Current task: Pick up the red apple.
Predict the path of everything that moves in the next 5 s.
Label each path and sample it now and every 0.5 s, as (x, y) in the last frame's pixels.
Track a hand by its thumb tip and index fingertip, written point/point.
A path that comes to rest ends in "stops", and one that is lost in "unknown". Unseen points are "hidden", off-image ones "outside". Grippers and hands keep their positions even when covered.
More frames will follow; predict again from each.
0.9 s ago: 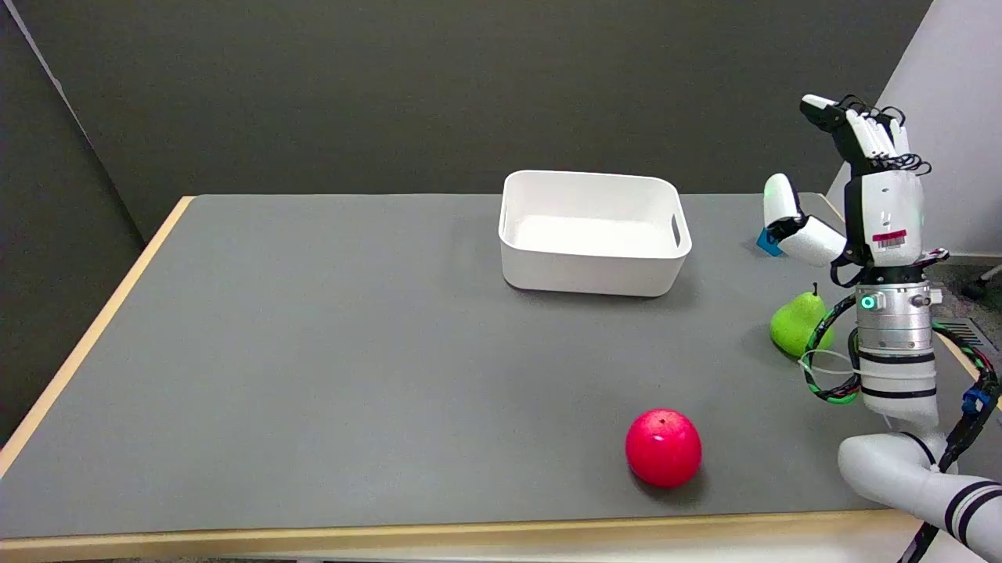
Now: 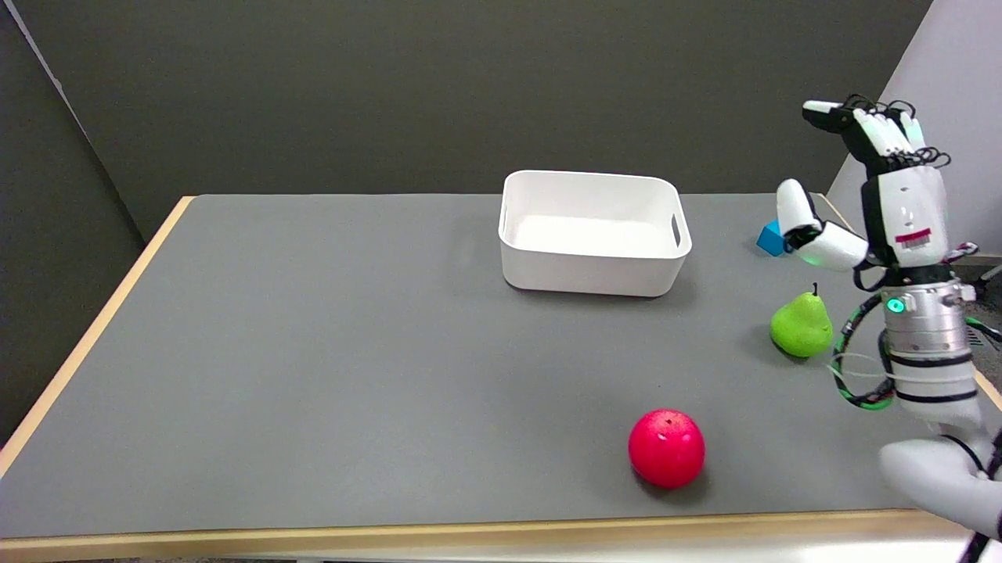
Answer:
white five-fingered robot hand: (787, 183)/(806, 109) (830, 245)/(836, 169) (821, 350)/(797, 263) (763, 435)/(715, 341) (700, 472)/(642, 378) (673, 470)/(620, 381) (661, 459)/(616, 378) (661, 462)/(619, 388) (655, 467)/(617, 394) (650, 470)/(615, 404) (645, 473)/(614, 414)

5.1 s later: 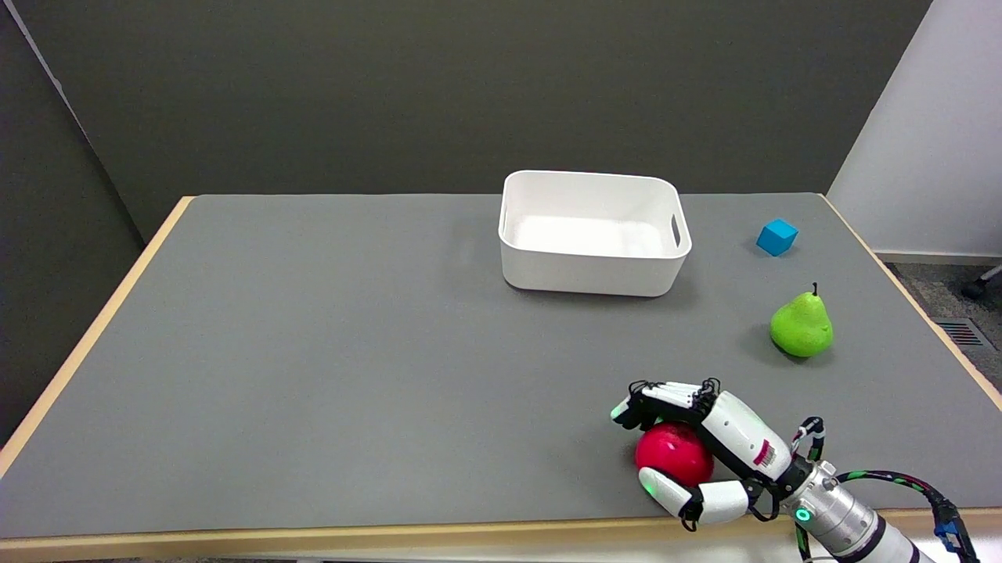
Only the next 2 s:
red apple: (675, 454) (683, 450) (683, 441) (686, 408) (689, 377)
white five-fingered robot hand: (643, 474)/(614, 416) (645, 457)/(639, 430) (635, 456)/(648, 427) (635, 423)/(654, 393) (637, 389)/(658, 361)

